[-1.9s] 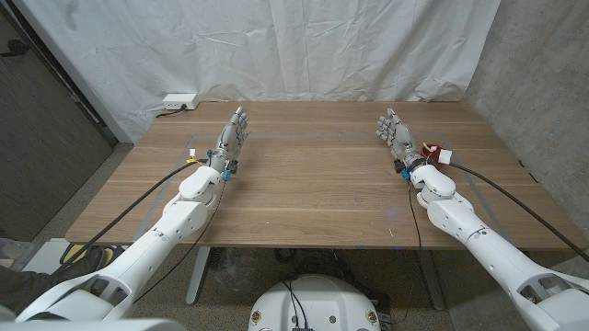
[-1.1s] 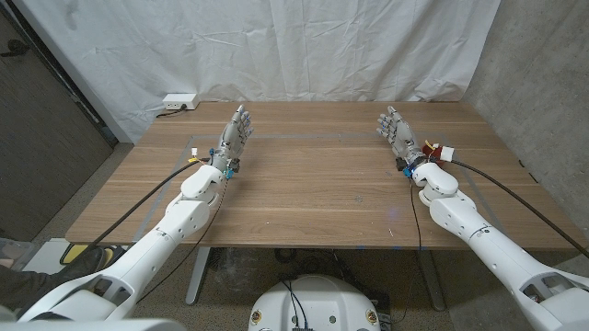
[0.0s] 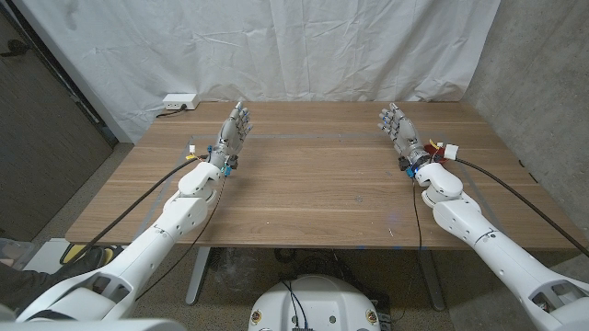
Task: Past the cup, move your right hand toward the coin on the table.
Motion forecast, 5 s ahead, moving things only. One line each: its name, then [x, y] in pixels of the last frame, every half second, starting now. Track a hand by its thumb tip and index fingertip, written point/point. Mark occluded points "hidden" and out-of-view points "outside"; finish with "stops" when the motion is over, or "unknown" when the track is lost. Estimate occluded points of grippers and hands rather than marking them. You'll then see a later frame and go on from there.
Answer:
left robot hand: [240, 103]/[247, 109] [243, 104]/[247, 110] [245, 105]/[247, 110] [246, 106]/[249, 108] [247, 107]/[250, 105] [247, 108]/[251, 104] [248, 109]/[253, 103] [249, 109]/[255, 103] [251, 108]/[256, 102] [252, 108]/[259, 100] [254, 108]/[262, 99]

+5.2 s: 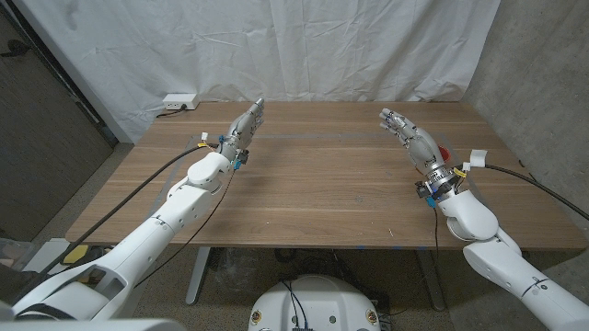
right robot hand: [392, 114]/[384, 109] [392, 118]/[384, 110] [390, 123]/[383, 112] [387, 130]/[380, 115] [382, 136]/[377, 118] [377, 141]/[372, 119] [370, 147]/[366, 121] [362, 153]/[360, 126] [356, 159]/[354, 131] [352, 163]/[350, 134] [346, 167]/[345, 137]

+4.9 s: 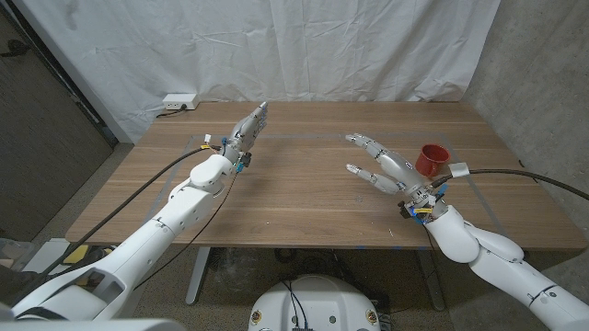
right robot hand: [347, 166]/[346, 137] [343, 171]/[342, 140] [339, 173]/[339, 144] [338, 174]/[338, 146] [336, 177]/[336, 150] [334, 181]/[334, 154] [333, 184]/[333, 158] [331, 190]/[329, 163] [329, 191]/[327, 166] [326, 193]/[324, 168] [323, 195]/[325, 170]

